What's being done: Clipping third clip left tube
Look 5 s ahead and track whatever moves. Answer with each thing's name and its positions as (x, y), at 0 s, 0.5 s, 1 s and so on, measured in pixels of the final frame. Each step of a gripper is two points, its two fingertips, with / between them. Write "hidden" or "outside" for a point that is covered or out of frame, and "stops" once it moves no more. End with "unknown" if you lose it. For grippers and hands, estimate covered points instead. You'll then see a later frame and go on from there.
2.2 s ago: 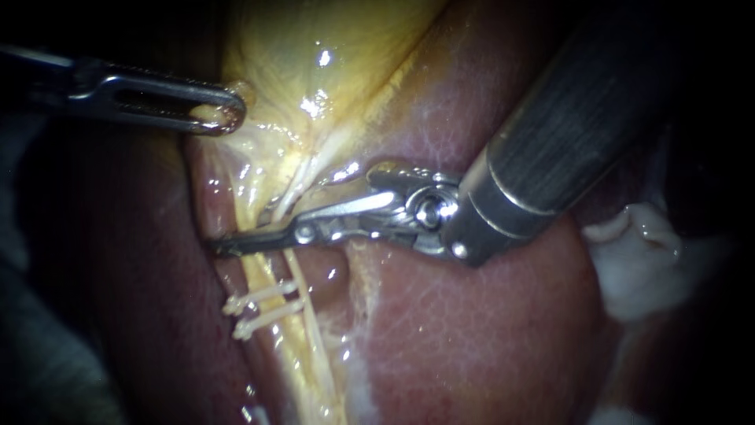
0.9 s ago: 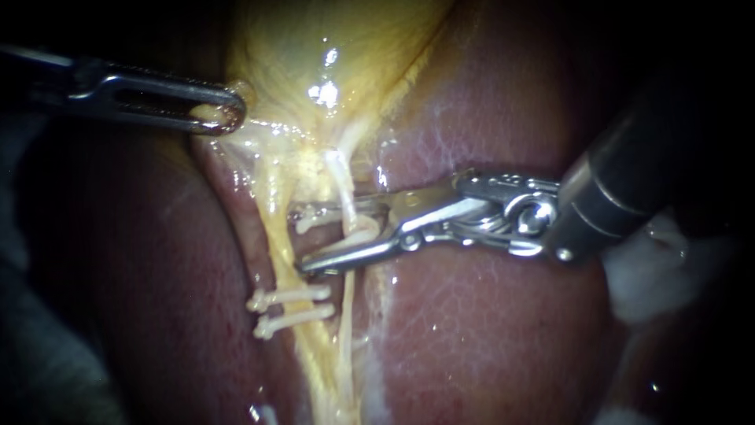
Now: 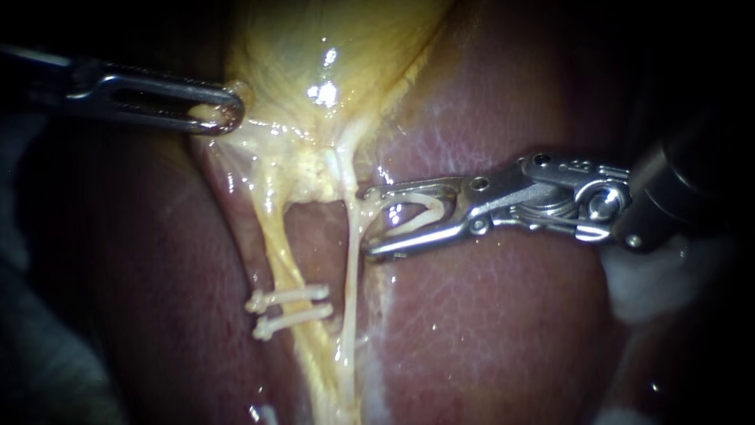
white polymer clip: (405, 216) (381, 212) (394, 207) (427, 203) (422, 212) (386, 228) (351, 244) (329, 251) (316, 251) (289, 274) (270, 268)
right gripper: (359, 194)/(365, 253) (339, 188)/(341, 246) (352, 183)/(353, 240) (386, 179)/(388, 237) (382, 189)/(383, 249) (346, 205)/(347, 266) (310, 221)/(311, 283) (289, 229)/(289, 288) (276, 230)/(278, 287) (248, 256)/(255, 316) (222, 256)/(236, 307)

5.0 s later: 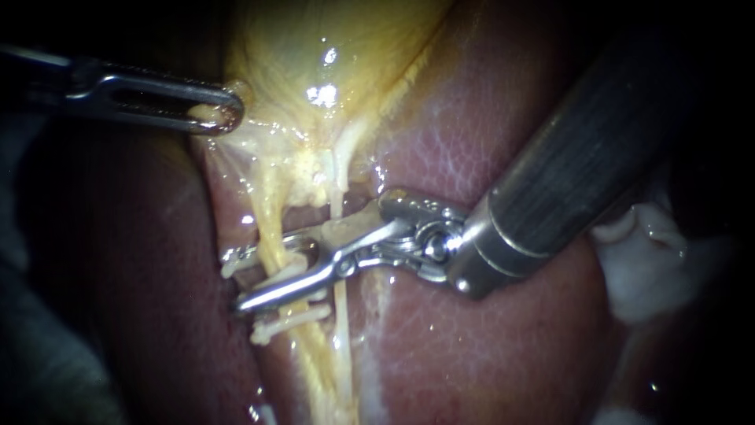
white polymer clip: (270, 268) (271, 266) (273, 262) (287, 259) (319, 251) (355, 237) (365, 235) (343, 243) (324, 250) (308, 256) (281, 267)
right gripper: (222, 256)/(236, 307) (223, 252)/(237, 300) (227, 247)/(241, 295) (243, 244)/(256, 294) (277, 236)/(287, 288) (313, 223)/(326, 274) (322, 221)/(334, 272) (301, 229)/(312, 279) (282, 236)/(293, 286) (265, 243)/(275, 293) (238, 251)/(250, 303)

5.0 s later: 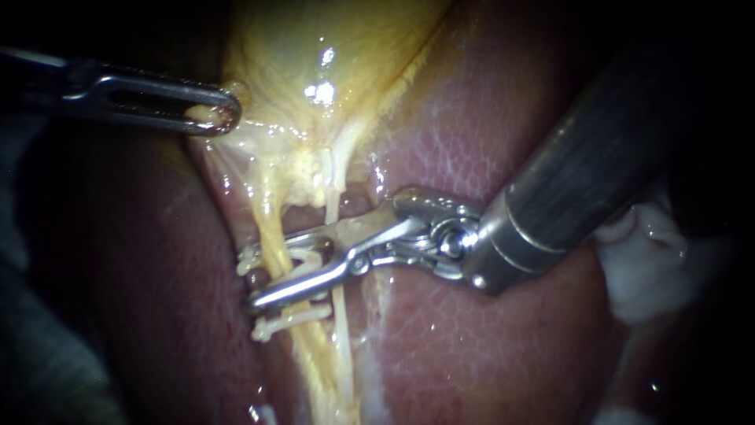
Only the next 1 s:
white polymer clip: (281, 267) (272, 257) (264, 249)
right gripper: (238, 251)/(250, 303) (226, 243)/(239, 292) (217, 236)/(230, 283)

